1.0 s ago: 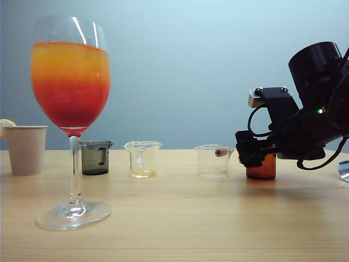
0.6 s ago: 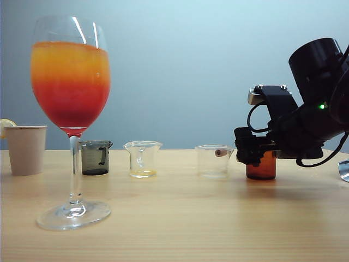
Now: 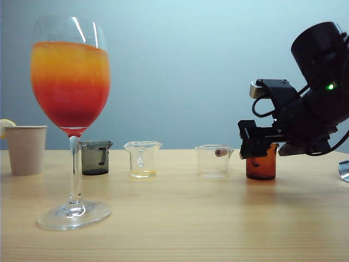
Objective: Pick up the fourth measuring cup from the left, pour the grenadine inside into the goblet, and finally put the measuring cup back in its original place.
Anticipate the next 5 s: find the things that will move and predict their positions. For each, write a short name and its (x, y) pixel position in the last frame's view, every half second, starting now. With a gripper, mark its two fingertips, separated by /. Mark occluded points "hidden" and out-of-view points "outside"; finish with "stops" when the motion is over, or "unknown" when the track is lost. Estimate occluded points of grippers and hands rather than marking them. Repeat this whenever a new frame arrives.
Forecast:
robot's left gripper: outside outside outside outside outside (0, 17)/(0, 17) (11, 0)/(11, 0) outside outside stops
robot's right gripper: (240, 156)/(278, 153) (251, 142)/(290, 142) (268, 35)/(273, 39) outside outside outside outside outside outside outside outside

